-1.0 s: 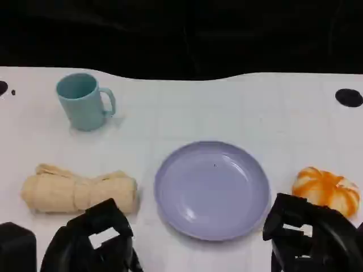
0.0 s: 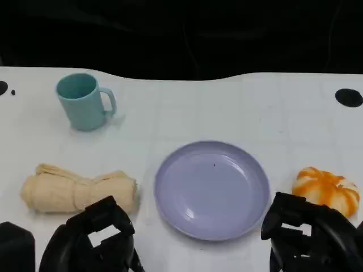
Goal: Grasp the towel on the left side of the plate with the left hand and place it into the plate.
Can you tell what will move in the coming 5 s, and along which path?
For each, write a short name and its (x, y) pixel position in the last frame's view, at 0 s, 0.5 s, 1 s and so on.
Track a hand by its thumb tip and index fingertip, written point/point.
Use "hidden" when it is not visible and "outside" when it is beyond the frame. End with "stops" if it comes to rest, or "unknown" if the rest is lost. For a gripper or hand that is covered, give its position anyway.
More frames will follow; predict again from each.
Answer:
rolled beige towel: (80, 191) (80, 191) (80, 191) (80, 191) (80, 191) (78, 187) (87, 173) (108, 158) (164, 151) (195, 166) (204, 183)
left black robot hand: (142, 269)/(133, 232) (141, 230)/(139, 188) (129, 243)/(125, 168) (103, 221)/(112, 153) (92, 217)/(104, 166) (88, 210)/(101, 170) (101, 195)/(106, 154) (127, 179)/(124, 134) (180, 174)/(181, 124) (202, 186)/(215, 139) (202, 193)/(229, 144)
right black robot hand: (273, 270)/(264, 238) (273, 271)/(263, 239) (268, 271)/(257, 240) (268, 271)/(256, 238) (269, 271)/(257, 237) (270, 271)/(259, 237) stops

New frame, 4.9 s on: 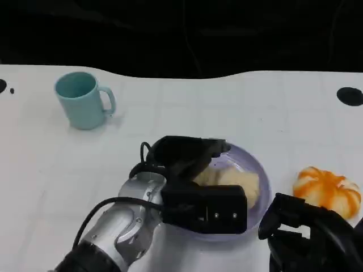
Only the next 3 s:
left black robot hand: (202, 193)/(230, 147) (200, 194)/(223, 137) (186, 198)/(196, 155) (155, 206)/(169, 199) (153, 245)/(153, 218) (151, 269)/(142, 230) (149, 269)/(141, 229)
right black robot hand: (273, 271)/(261, 238) (272, 271)/(261, 237) (272, 271)/(260, 237) (273, 270)/(261, 235) (278, 269)/(267, 234) (282, 269)/(270, 234) (282, 269)/(271, 235)

